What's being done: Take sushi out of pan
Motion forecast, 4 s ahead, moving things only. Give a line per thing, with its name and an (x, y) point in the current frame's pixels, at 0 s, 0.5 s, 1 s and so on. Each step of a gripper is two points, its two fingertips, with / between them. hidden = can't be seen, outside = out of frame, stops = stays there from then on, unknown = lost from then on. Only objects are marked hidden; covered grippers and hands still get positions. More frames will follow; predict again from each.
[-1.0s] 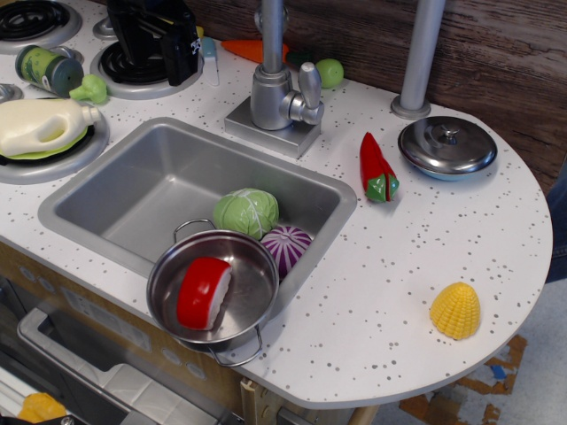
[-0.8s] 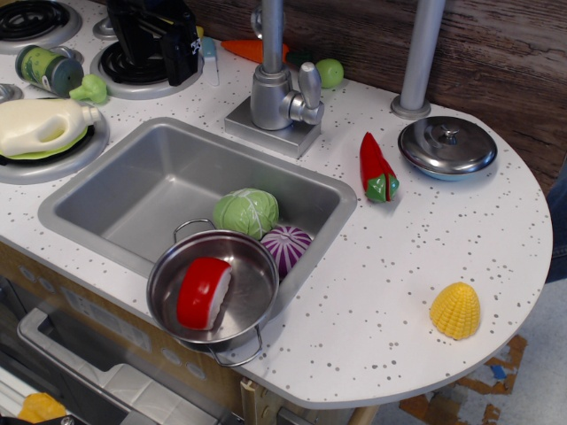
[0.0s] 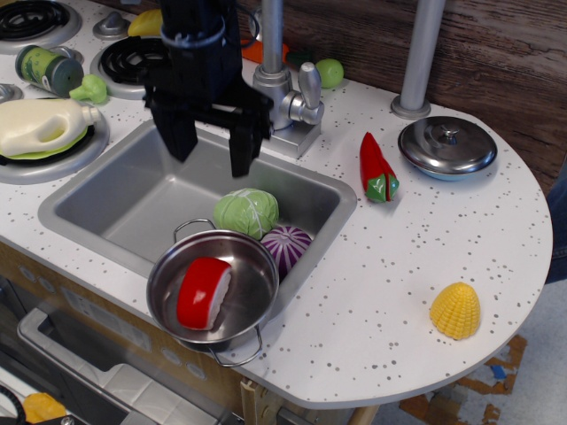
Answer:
red and white toy sushi: (204, 293) (204, 293) (204, 293) (204, 293) (204, 293) (205, 294) (200, 273) (270, 250) (329, 296)
black robot gripper: (182, 161)/(240, 176) (174, 212)/(239, 225) (167, 265)/(237, 276) (163, 283)/(233, 291) (166, 305)/(236, 314) (179, 305)/(230, 313) (174, 282)/(227, 291) (241, 262)/(298, 272) (300, 307)/(355, 319)

